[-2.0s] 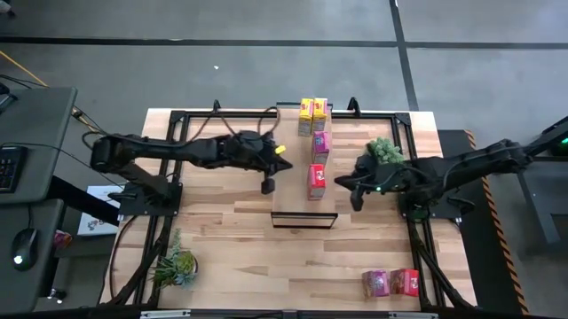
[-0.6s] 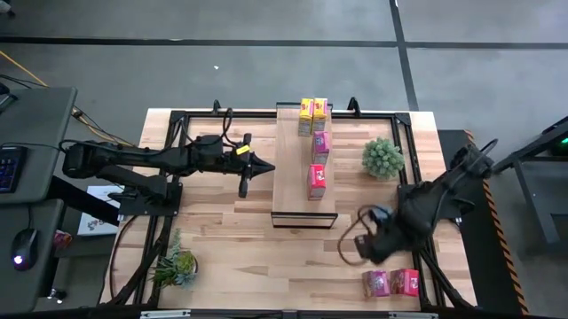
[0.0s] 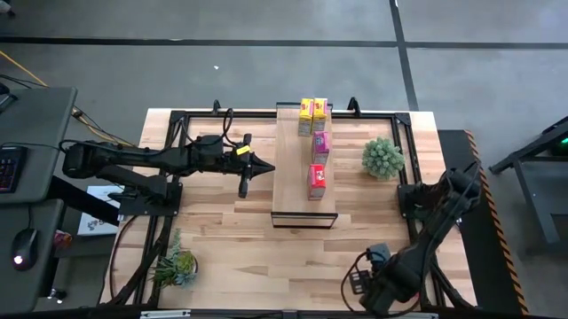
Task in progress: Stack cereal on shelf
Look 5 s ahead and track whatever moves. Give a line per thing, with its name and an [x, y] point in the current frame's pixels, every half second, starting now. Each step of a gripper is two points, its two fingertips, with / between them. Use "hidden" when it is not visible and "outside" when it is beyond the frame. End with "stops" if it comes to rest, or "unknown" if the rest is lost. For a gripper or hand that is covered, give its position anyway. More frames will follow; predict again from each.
robot's left gripper: [275, 168]/[275, 168] [275, 168]/[275, 168] [275, 168]/[275, 168] [275, 168]/[275, 168] [266, 171]/[266, 171] [249, 138]/[249, 138] [239, 140]/[239, 140] stops
robot's right gripper: [368, 282]/[385, 280] [369, 281]/[385, 278] [371, 280]/[389, 278] [371, 280]/[388, 278] [366, 284]/[382, 281] [360, 289]/[365, 288] [295, 208]/[299, 202] [295, 138]/[299, 135] [297, 146]/[303, 143] [299, 149]/[306, 146] [300, 153]/[306, 150]

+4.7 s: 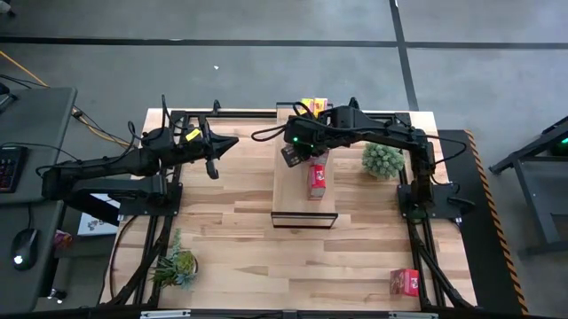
robot's left gripper: [238, 139]/[238, 139] [238, 139]/[238, 139] [239, 139]/[239, 139] [239, 140]/[239, 140] [239, 140]/[239, 140] [239, 140]/[239, 140] [262, 147]/[262, 147] [272, 153]/[272, 153] [280, 156]/[280, 156] [281, 154]/[281, 154] [283, 151]/[283, 151]
robot's right gripper: [300, 151]/[306, 148] [300, 153]/[306, 150] [300, 150]/[306, 148] [298, 151]/[309, 146] [293, 148]/[308, 141] [287, 144]/[301, 136] [307, 144]/[311, 142] [305, 128]/[305, 128] [304, 133]/[304, 133] [302, 140]/[302, 140] [303, 144]/[303, 144]

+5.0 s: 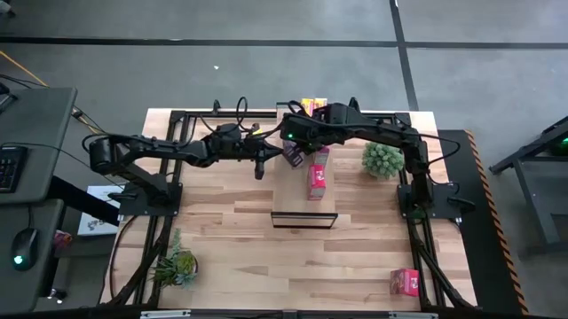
robot's left gripper: [283, 151]/[283, 151] [286, 150]/[286, 150] [286, 150]/[286, 150] [284, 148]/[284, 148] [284, 155]/[284, 155] [285, 152]/[285, 152] [287, 149]/[287, 149] [286, 147]/[286, 147] [270, 137]/[270, 137] stops
robot's right gripper: [303, 144]/[303, 144] [303, 142]/[303, 142] [309, 136]/[309, 136] [322, 119]/[322, 119] [356, 141]/[356, 141] [339, 155]/[339, 155] [326, 157]/[326, 157] [328, 158]/[328, 158] [356, 175]/[356, 175] [375, 199]/[382, 198] [372, 207]/[387, 205]

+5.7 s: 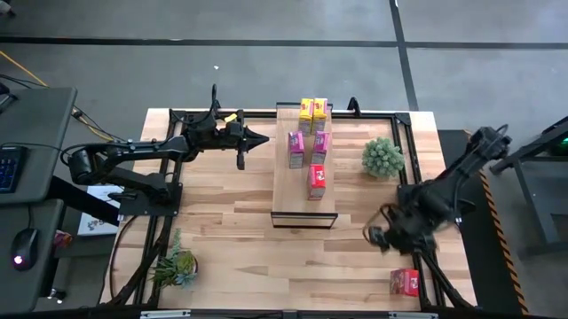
robot's right gripper: [382, 253]/[399, 255] [404, 270]/[424, 270] [397, 285]/[417, 284] [401, 287]/[421, 286] [403, 286]/[422, 284] [399, 286]/[418, 284] [402, 287]/[420, 285] [403, 289]/[421, 286] [399, 288]/[417, 285] [399, 287]/[416, 285] [401, 287]/[411, 285]

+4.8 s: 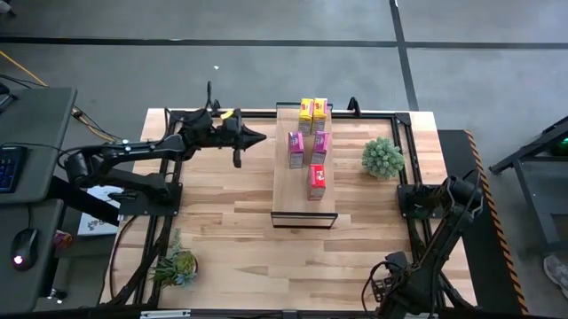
red cereal box: hidden hidden hidden [286, 191] [287, 193] [288, 195] [300, 192] stops
robot's left gripper: [267, 137]/[267, 137] [244, 127]/[244, 127] [230, 127]/[230, 127] stops
robot's right gripper: [401, 287]/[414, 285] [375, 284]/[384, 281] [300, 243]/[305, 234] [298, 196]/[305, 189] [301, 194]/[308, 188] [301, 200]/[307, 193] [297, 199]/[306, 189] [289, 195]/[299, 182] [299, 197]/[306, 185] [325, 219]/[325, 219] [313, 206]/[313, 206]

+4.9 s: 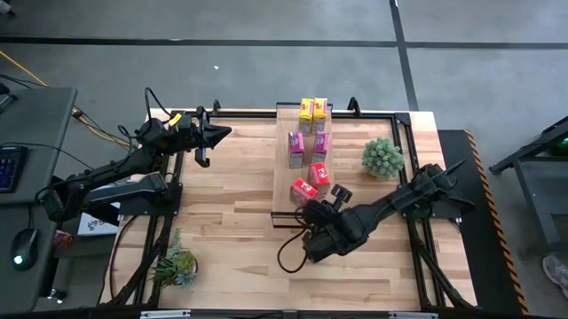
red cereal box: [304, 194] [297, 188] [291, 183] [291, 183] [291, 183] [292, 183] [294, 183] [294, 183] [295, 183] stops
robot's left gripper: [231, 129]/[231, 129] [231, 129]/[231, 129] [234, 135]/[234, 135] [240, 192]/[240, 192] [270, 187]/[270, 187] [281, 185]/[281, 185] [285, 183]/[285, 183] [282, 191]/[282, 191] [285, 190]/[285, 190] [289, 186]/[289, 186] [289, 184]/[289, 184]
robot's right gripper: [315, 207]/[315, 207] [303, 205]/[303, 205] [295, 202]/[295, 202] [304, 200]/[304, 200] [311, 185]/[311, 185] [322, 171]/[322, 171] [323, 172]/[323, 172] [341, 180]/[341, 180] [334, 182]/[334, 182] [325, 188]/[325, 188] [326, 187]/[326, 187]

